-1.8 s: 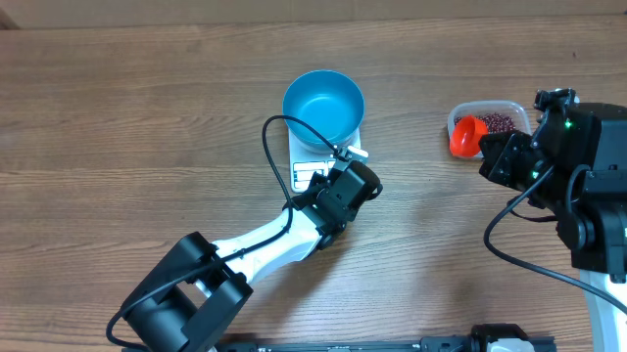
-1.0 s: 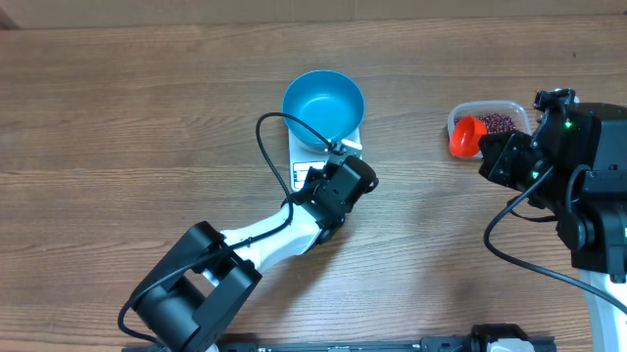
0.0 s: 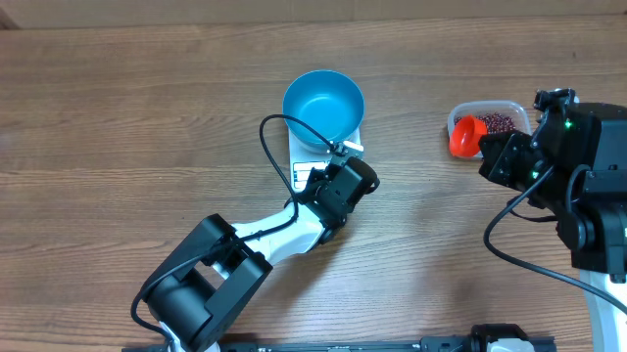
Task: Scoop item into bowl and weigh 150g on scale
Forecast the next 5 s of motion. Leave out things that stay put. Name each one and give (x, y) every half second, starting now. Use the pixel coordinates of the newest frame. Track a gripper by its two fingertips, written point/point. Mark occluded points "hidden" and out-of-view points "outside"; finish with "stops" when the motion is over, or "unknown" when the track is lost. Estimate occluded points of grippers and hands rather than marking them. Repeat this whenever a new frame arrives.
robot's left gripper: (334, 172)/(334, 172) (331, 168)/(331, 168) (332, 169)/(333, 169) (334, 170)/(334, 171) (335, 171)/(335, 171) (335, 170)/(336, 170) (335, 170)/(335, 170) (334, 171)/(334, 171) (333, 171)/(333, 171) (326, 182)/(326, 182) (299, 173)/(342, 193)

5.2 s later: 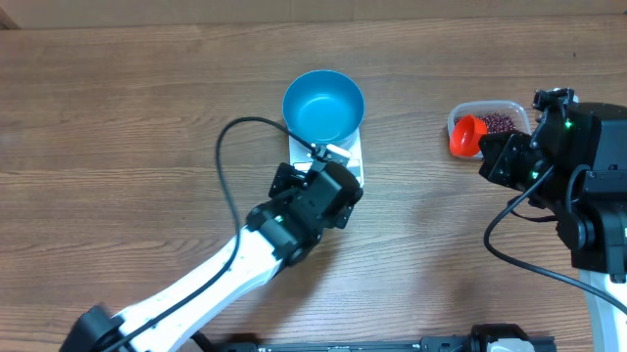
red measuring scoop: (471, 138) (471, 138) (471, 138) (471, 138) (471, 138) (471, 138) (471, 138) (479, 130) (487, 122) (504, 109) hidden
robot's left gripper: (293, 171)/(340, 189) (270, 176)/(323, 193) (248, 186)/(305, 201) stops
robot's right gripper: (485, 144)/(485, 144) (485, 145)/(485, 145) (485, 145)/(485, 145) (485, 145)/(485, 145) (485, 145)/(485, 145) (485, 145)/(485, 145) (485, 145)/(485, 145) (486, 144)/(486, 144) (496, 125)/(496, 125) (502, 115)/(502, 115) (498, 115)/(498, 115)

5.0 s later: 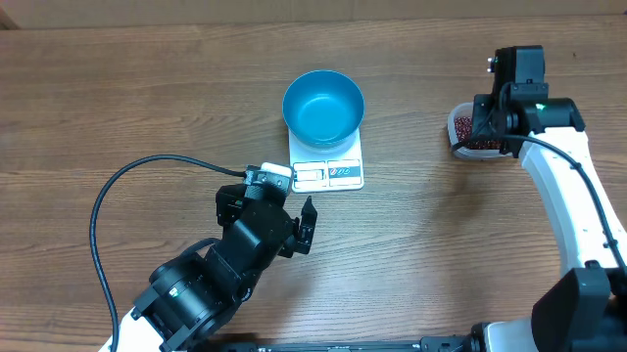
red measuring scoop: hidden hidden hidden hidden hidden hidden (486, 135) (486, 135) (487, 135) (492, 134) (499, 133)
robot's right gripper: (498, 115)/(498, 115) (509, 122)/(510, 122) (500, 134)/(500, 134) (486, 138)/(486, 138) (491, 143)/(491, 143) (490, 145)/(490, 145) (486, 144)/(486, 144) (488, 144)/(488, 144) (497, 145)/(497, 145) (494, 143)/(494, 143) (515, 144)/(515, 144)

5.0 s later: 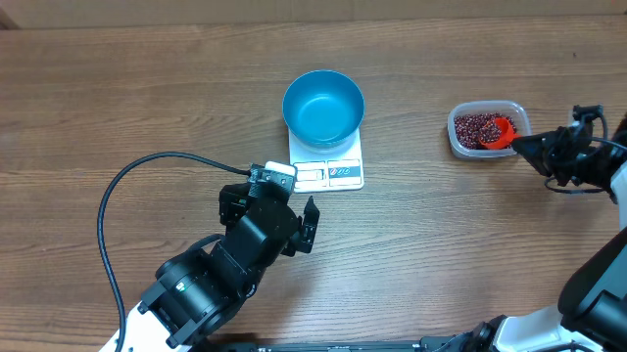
red measuring scoop: (499, 133) (496, 127) (490, 119) (461, 114) (414, 113) (369, 111) (337, 102) (329, 101) (326, 97) (330, 96) (373, 94)
robot's right gripper: (513, 144)/(513, 144) (514, 140)/(514, 140) (509, 135)/(509, 135) (485, 128)/(485, 128) (442, 123)/(442, 123) (386, 120)/(386, 120) (357, 111)/(357, 111) (352, 113)/(352, 113) (352, 109)/(352, 109) (352, 109)/(352, 109) (400, 110)/(400, 110)

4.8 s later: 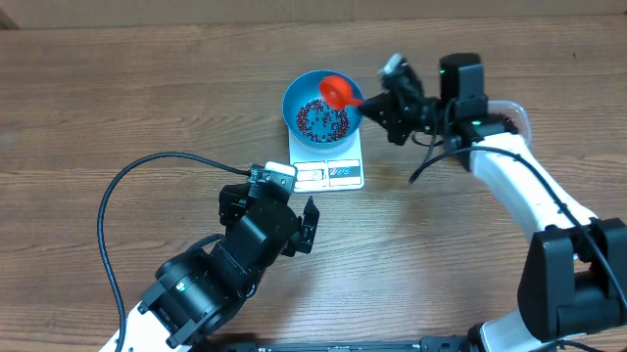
red measuring scoop: (339, 94) (440, 93) hidden hidden hidden hidden hidden hidden (492, 135) (485, 135) (486, 133)
robot's right gripper: (367, 106)/(367, 106) (456, 105)/(456, 105) (506, 122)/(506, 122) (504, 137)/(504, 137) (507, 133)/(507, 133) (507, 140)/(507, 140) (485, 145)/(485, 145) (479, 145)/(479, 145) (492, 145)/(492, 145) (486, 143)/(486, 143) (487, 143)/(487, 143)

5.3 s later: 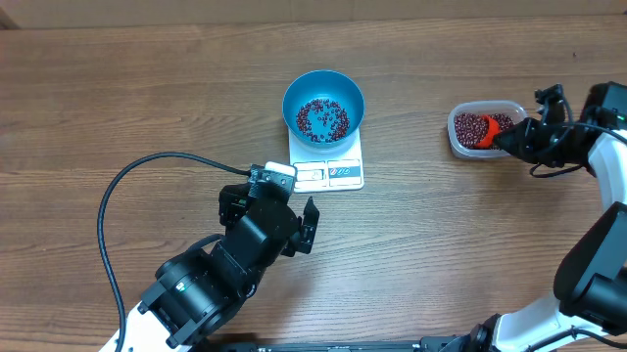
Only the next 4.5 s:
red measuring scoop: (486, 132) (489, 131) (495, 126) (501, 120) (499, 113) (466, 107) (410, 106) (373, 102) (355, 97) (343, 95)
robot's right gripper: (495, 140)/(496, 140) (498, 141)/(499, 141) (506, 137)/(506, 137) (523, 133)/(523, 134) (522, 129)/(522, 129) (488, 123)/(488, 123) (429, 123)/(429, 123) (398, 111)/(398, 111) (368, 106)/(368, 106) (361, 106)/(361, 106)

